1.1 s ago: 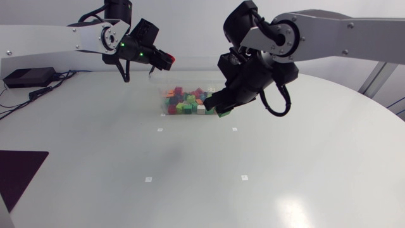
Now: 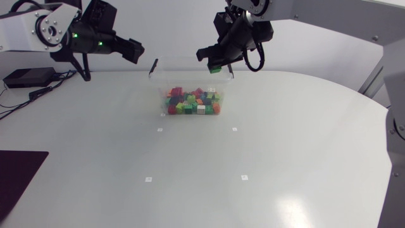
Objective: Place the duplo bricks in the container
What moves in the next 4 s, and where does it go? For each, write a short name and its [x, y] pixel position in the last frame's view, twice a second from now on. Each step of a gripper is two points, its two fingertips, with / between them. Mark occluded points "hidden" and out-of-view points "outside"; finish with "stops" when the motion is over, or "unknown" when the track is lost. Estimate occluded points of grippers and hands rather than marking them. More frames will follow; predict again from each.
green duplo brick: [215, 68] [211, 83] [208, 98] stops
robot's left gripper: [122, 43]/[147, 54] [88, 48]/[119, 61] [73, 71]/[107, 86] [46, 80]/[86, 91] [33, 88]/[77, 99] [29, 97]/[74, 106] [26, 104]/[71, 112] [27, 115]/[72, 121] [27, 120]/[71, 126]
robot's right gripper: [209, 70]/[218, 69] [206, 66]/[214, 64] [201, 72]/[221, 67] [208, 62]/[232, 56] [228, 66]/[255, 58] [254, 76]/[284, 68] [286, 87]/[320, 80] [307, 104]/[345, 98] [321, 118]/[362, 114]

